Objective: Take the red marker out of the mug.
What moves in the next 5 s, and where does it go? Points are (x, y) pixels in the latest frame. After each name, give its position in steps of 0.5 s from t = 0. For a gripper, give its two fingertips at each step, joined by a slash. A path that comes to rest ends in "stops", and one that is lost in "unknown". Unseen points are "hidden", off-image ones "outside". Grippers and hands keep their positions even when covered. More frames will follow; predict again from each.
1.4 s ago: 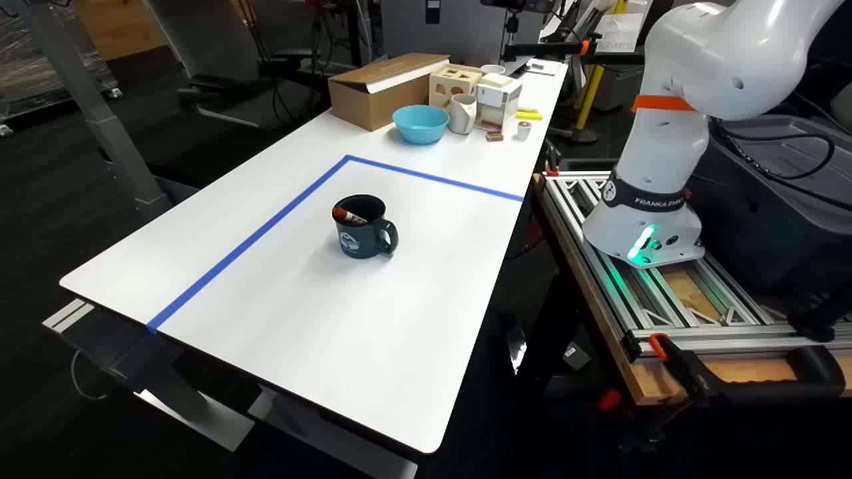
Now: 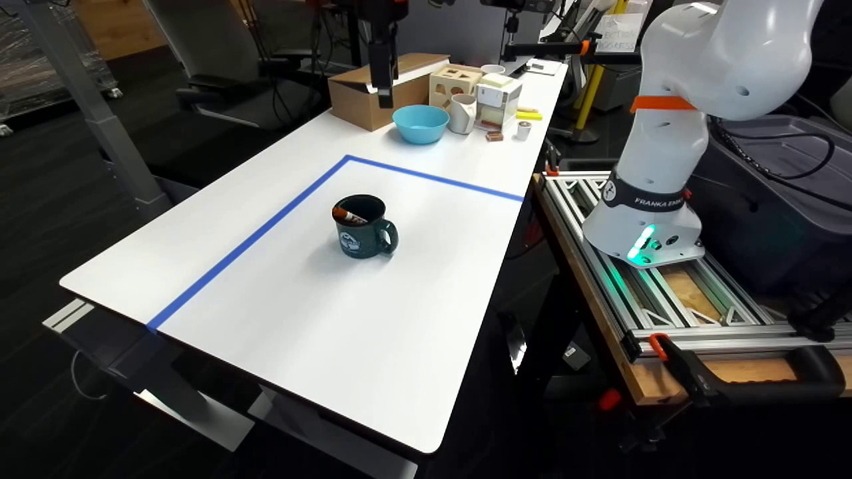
gripper: (391, 79)/(387, 106) (371, 136)/(366, 160) (353, 150)/(350, 174) (356, 156)/(357, 180) (348, 162)/(354, 185) (344, 175)/(355, 195) (341, 189)/(358, 208) (344, 198)/(357, 211) (346, 203)/(356, 213) (346, 212)/(357, 223) (346, 221)/(351, 226)

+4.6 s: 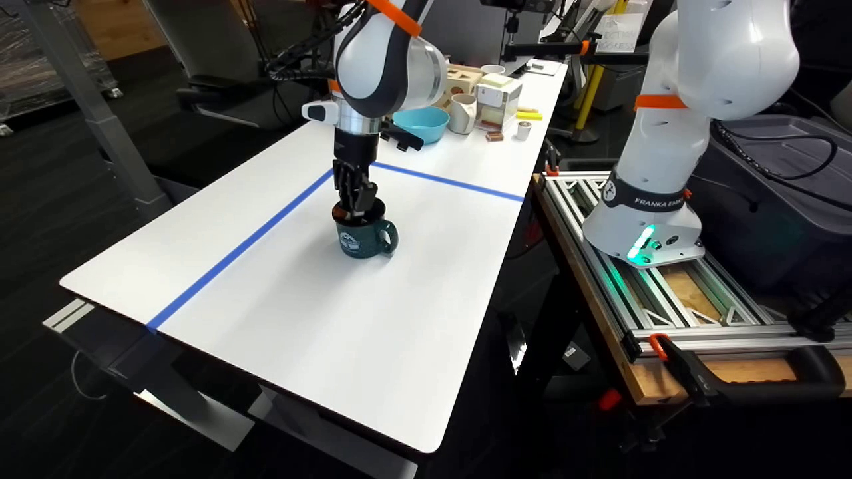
red marker: (357, 224) (357, 223) (354, 220) (344, 197) (338, 162) (348, 164) (353, 185) (354, 199) (352, 206) (351, 213) (350, 216)
gripper: (346, 215)/(356, 225) (346, 221)/(350, 225) (344, 217)/(348, 222) (334, 196)/(337, 201) (327, 158)/(329, 163) (340, 161)/(340, 166) (346, 185)/(347, 190) (347, 196)/(347, 201) (345, 190)/(344, 208) (325, 167)/(322, 189) (333, 155)/(325, 176)

